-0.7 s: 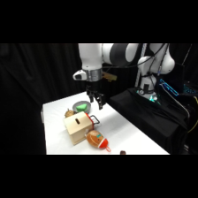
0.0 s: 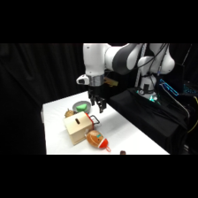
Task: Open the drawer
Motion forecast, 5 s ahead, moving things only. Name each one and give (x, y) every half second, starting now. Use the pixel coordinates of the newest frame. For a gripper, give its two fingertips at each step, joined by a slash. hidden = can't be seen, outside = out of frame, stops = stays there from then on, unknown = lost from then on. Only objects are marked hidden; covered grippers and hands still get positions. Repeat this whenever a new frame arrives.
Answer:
wooden drawer with red front and black handle: (84, 124) (84, 124) (84, 124) (84, 124) (84, 124) (84, 124) (84, 124) (87, 123) (93, 121) (98, 119) (98, 119)
gripper: (93, 105)/(101, 112) (95, 108)/(101, 116) (95, 112)/(101, 120) (94, 116)/(99, 124) (94, 119)/(99, 127) (95, 121)/(99, 129) (95, 122)/(99, 130) (97, 122)/(102, 130) (103, 120)/(108, 127) (107, 117)/(113, 124) (108, 115)/(114, 122)

